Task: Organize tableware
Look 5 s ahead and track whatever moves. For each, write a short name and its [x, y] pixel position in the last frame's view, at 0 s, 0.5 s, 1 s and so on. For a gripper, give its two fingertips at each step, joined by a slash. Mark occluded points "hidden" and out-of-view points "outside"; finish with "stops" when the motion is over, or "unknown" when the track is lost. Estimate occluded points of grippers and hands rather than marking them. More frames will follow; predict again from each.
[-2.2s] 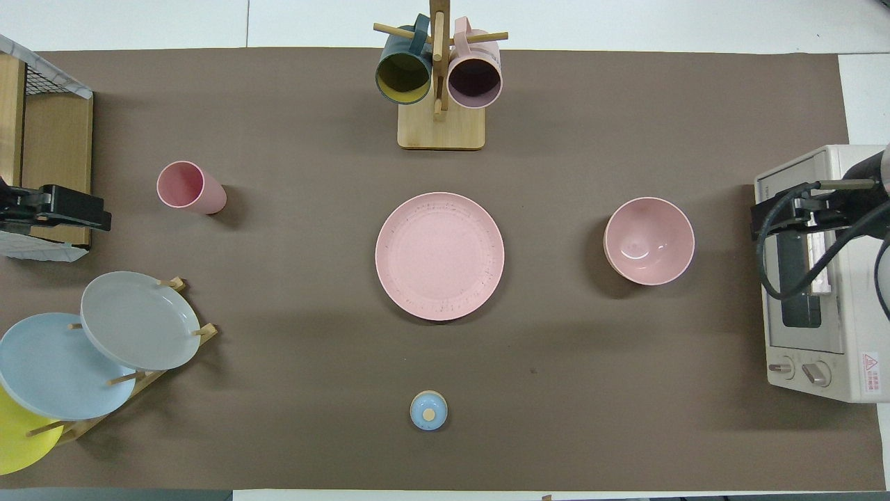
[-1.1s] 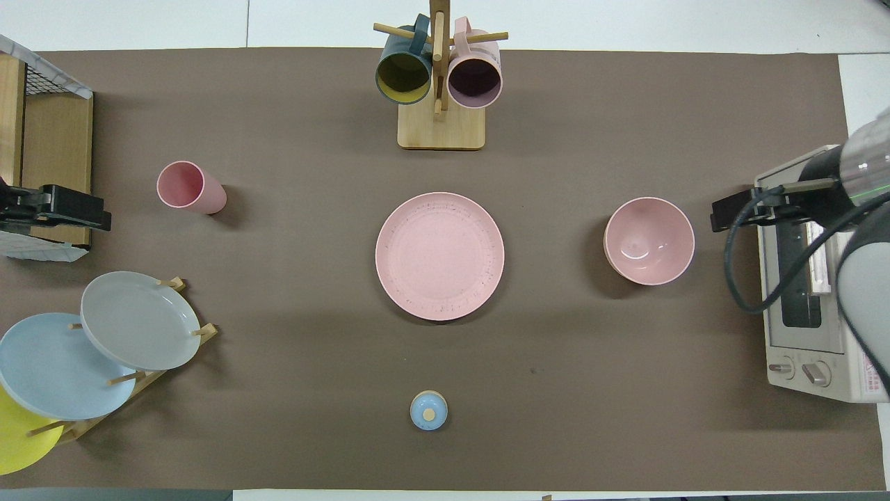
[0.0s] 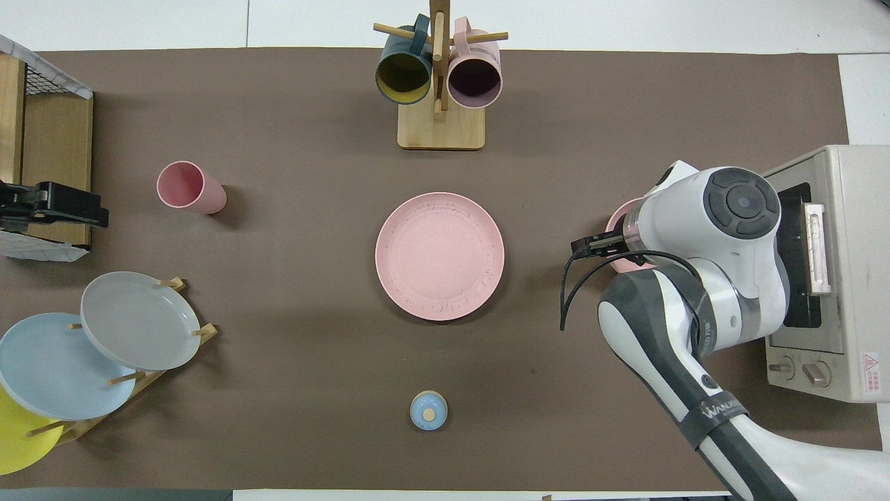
pink bowl: [649, 241] [649, 241] [646, 237] [564, 232] [492, 238] [447, 246] [439, 255] stops
pink cup without handle: [191, 188] [191, 188] [191, 188] [191, 188] [191, 188] [191, 188] [191, 188] [190, 188] [180, 187] [205, 189] [277, 198]
robot's left gripper: [97, 217]/[22, 221] [94, 216]/[18, 220] [94, 214]/[18, 219] [123, 190]/[52, 202] [214, 169]/[159, 178] [228, 174]/[174, 181] [232, 176]/[180, 182] [228, 184]/[194, 186] [207, 182]/[204, 182] [242, 175]/[239, 176] [407, 209]/[404, 210]
robot's right gripper: [637, 239]/[586, 249] [618, 246]/[596, 250] [612, 245]/[610, 245] [528, 238]/[526, 238] [411, 245]/[409, 245] [407, 248]/[405, 249] [404, 258]/[398, 259] [447, 230]/[397, 233] [639, 195]/[565, 200] [831, 216]/[744, 223] [851, 256]/[766, 261]

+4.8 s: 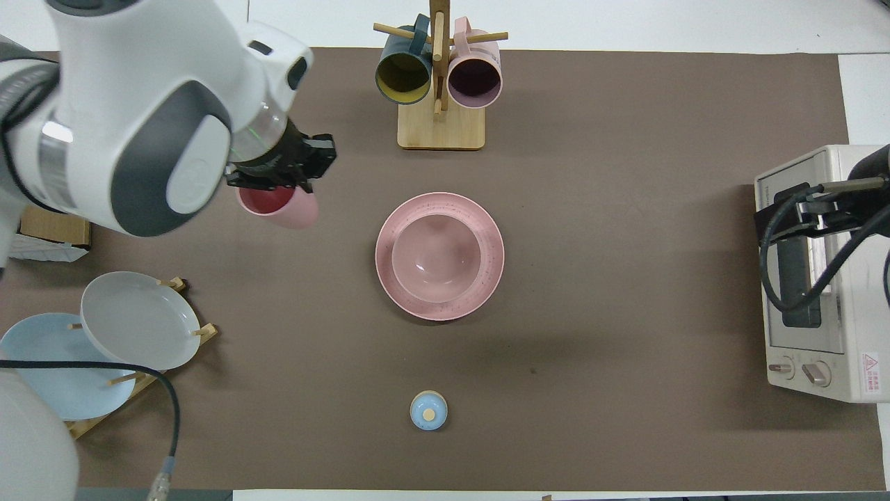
pink cup without handle: [277, 198] hidden hidden hidden hidden [438, 257] stops
robot's left gripper: [363, 200]/[360, 201] [453, 233]/[450, 234] [460, 247]/[458, 248] [461, 248]/[458, 249] [470, 239]/[437, 249] [361, 186]/[299, 208] [149, 190]/[72, 202] [146, 225]/[71, 235] [124, 220]/[48, 232] [115, 222]/[37, 235] [120, 220]/[45, 233]
robot's right gripper: [856, 243]/[770, 249] [849, 255]/[767, 260] [846, 245]/[766, 249] [828, 232]/[751, 237] [844, 233]/[764, 237] stops

